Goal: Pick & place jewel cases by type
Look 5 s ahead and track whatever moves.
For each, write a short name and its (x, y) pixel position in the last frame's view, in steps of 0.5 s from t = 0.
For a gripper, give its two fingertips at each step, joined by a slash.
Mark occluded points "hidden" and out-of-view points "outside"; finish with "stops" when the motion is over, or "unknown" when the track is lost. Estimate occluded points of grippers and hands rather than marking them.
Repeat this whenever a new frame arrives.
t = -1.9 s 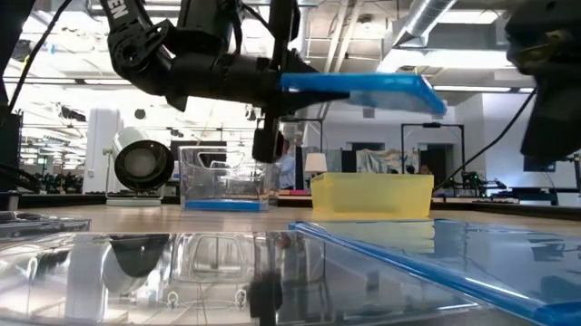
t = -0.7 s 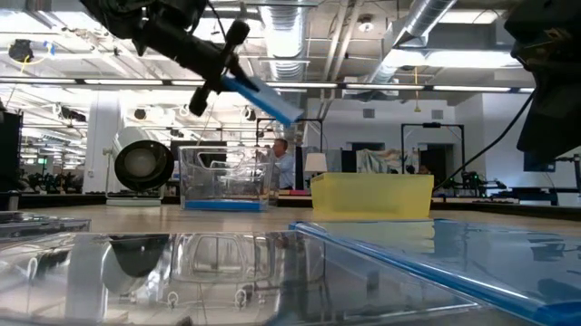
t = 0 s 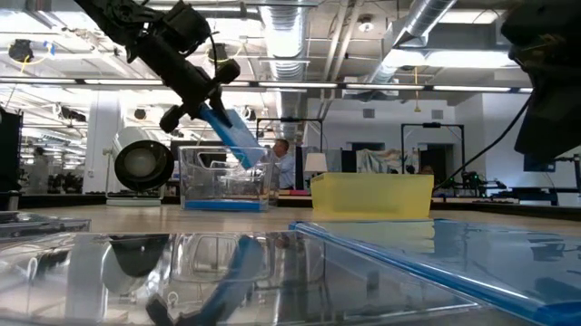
blue jewel case: (232, 138) (234, 143) (236, 146) (238, 151) (239, 161) (238, 166) (239, 168) (232, 184) (226, 197) stops
robot's left gripper: (230, 124)/(231, 123) (230, 131)/(232, 129) (232, 130)/(233, 129) (236, 138)/(237, 136) (235, 145)/(239, 143) (232, 148)/(243, 140) (227, 152)/(238, 145) (229, 128)/(240, 123) (243, 125)/(252, 117) (258, 89)/(264, 76) (238, 65)/(240, 46)
robot's right gripper: (521, 151)/(534, 159) (507, 153)/(520, 160) (497, 153)/(510, 160) (494, 152)/(507, 159) (494, 152)/(507, 159) (495, 152)/(508, 159) (495, 152)/(508, 159) (494, 152)/(506, 159) (488, 147)/(500, 155) (463, 107)/(469, 122) (506, 33)/(501, 63)

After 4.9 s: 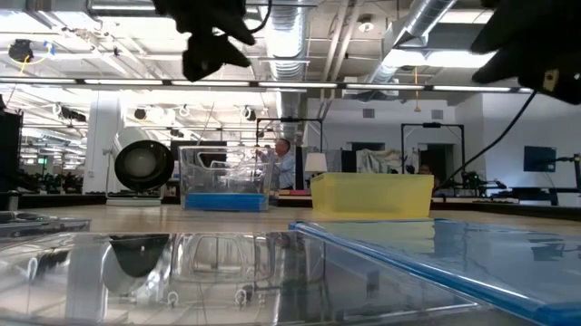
clear jewel case: (20, 224) (20, 224) (20, 224) (20, 224) (20, 224) (20, 224) (24, 224) (43, 223) (88, 221) (138, 220) (195, 218)
robot's left gripper: (249, 63)/(253, 44) (137, 72)/(123, 48) outside outside outside outside outside outside outside (34, 232)/(34, 240) (107, 229)/(108, 237)
robot's right gripper: (481, 52)/(481, 77) (527, 77)/(520, 111) (428, 98)/(428, 123) (333, 67)/(336, 88) (309, 56)/(311, 78) (305, 58)/(307, 81) (306, 57)/(308, 80) (307, 60)/(309, 82) (318, 72)/(319, 94) (320, 77)/(322, 100) (333, 112)/(337, 131)

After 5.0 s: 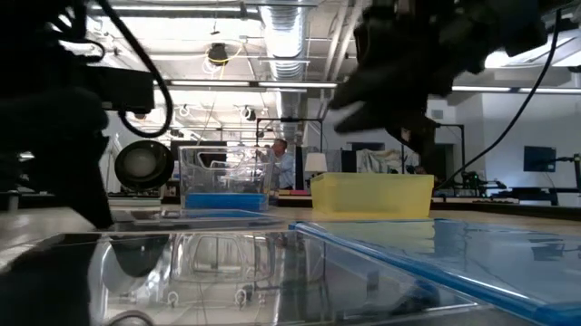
clear jewel case: (195, 218) (232, 217) (242, 217) (252, 217) (256, 216) stops
robot's left gripper: (107, 229)/(108, 237) (154, 226)/(153, 234) (180, 223)/(178, 231) (172, 210)/(170, 214) (176, 206)/(183, 203) (183, 164)/(190, 154) (206, 107)/(213, 87) (165, 163)/(175, 143) (152, 192)/(175, 158) (161, 214)/(190, 181) (189, 228)/(222, 195)
robot's right gripper: (333, 112)/(337, 131) (334, 152)/(341, 164) (340, 173)/(349, 182) (339, 172)/(348, 181) (338, 171)/(347, 181) (350, 176)/(358, 186) (332, 160)/(339, 171) (331, 158)/(338, 170) (328, 174)/(338, 186) (324, 199)/(335, 211) (330, 207)/(342, 217)

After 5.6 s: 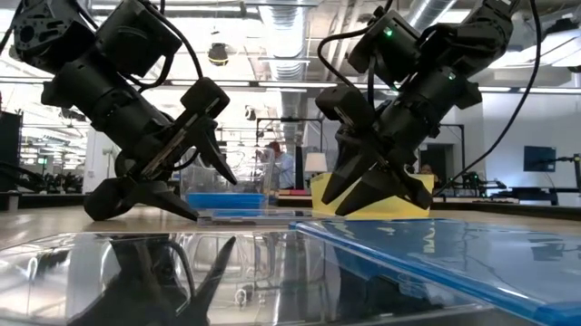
clear jewel case: (265, 216) (266, 216) (273, 216) (278, 216) (278, 216) (278, 216) (275, 216) (270, 216) (273, 216) (278, 202) (280, 196)
robot's left gripper: (201, 223)/(233, 189) (201, 223)/(234, 189) (205, 219)/(237, 185) (203, 221)/(235, 187) (203, 221)/(235, 186) (205, 219)/(237, 184) (206, 219)/(237, 183) (195, 227)/(229, 194) (219, 210)/(249, 174) (215, 192)/(238, 150) (214, 181)/(233, 138)
robot's right gripper: (326, 202)/(337, 213) (317, 192)/(328, 204) (324, 203)/(335, 214) (310, 180)/(319, 194) (323, 136)/(324, 149) (365, 203)/(361, 204) (346, 227)/(342, 226) (340, 232)/(335, 229) (343, 232)/(338, 229) (354, 239)/(349, 236) (350, 237)/(344, 235)

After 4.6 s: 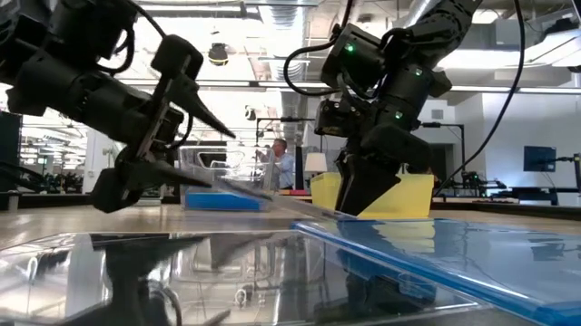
clear jewel case: (280, 199) (280, 196) (280, 192) (270, 194) (260, 197) (258, 194) (265, 185) (266, 183) (263, 187) (264, 185) (265, 182)
robot's left gripper: (217, 181)/(237, 137) (214, 181)/(232, 139) (222, 169)/(237, 127) (235, 164)/(249, 123) (233, 172)/(249, 132) (221, 191)/(236, 164) (232, 169)/(242, 146) (232, 169)/(238, 154) (228, 174)/(235, 160) (228, 175)/(234, 162) (235, 162)/(240, 149)
robot's right gripper: (354, 239)/(348, 236) (349, 237)/(344, 235) (348, 236)/(343, 234) (340, 233)/(336, 232) (338, 233)/(335, 231) (338, 233)/(335, 231) (341, 234)/(339, 234) (340, 221)/(340, 222) (369, 202)/(369, 203) (413, 108)/(416, 111) (411, 110)/(415, 112)

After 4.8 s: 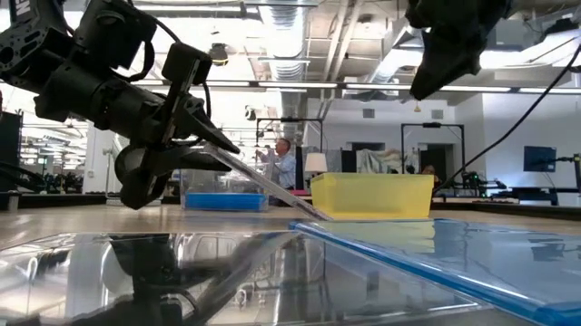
clear jewel case: (266, 183) (264, 181) (274, 157) (291, 119) (324, 53) (365, 7) (359, 39) (354, 69) (358, 90) (361, 112) (365, 139)
robot's left gripper: (233, 166)/(238, 152) (235, 158)/(238, 152) (238, 150)/(241, 143) (251, 107)/(252, 99) (279, 47)/(278, 39) (327, 16)/(327, 8) (337, 38)/(338, 31) (318, 59)/(320, 54) (319, 93)/(320, 89) (342, 97)/(342, 93) (354, 116)/(355, 112)
robot's right gripper: (412, 96)/(416, 99) (411, 127)/(415, 128) (410, 124)/(415, 126) (421, 125)/(425, 127) (461, 85)/(465, 89) (494, 69)/(498, 75) (546, 42)/(545, 52) (566, 32)/(562, 44) (521, 45)/(524, 55) (506, 52)/(512, 61) (505, 53)/(511, 61)

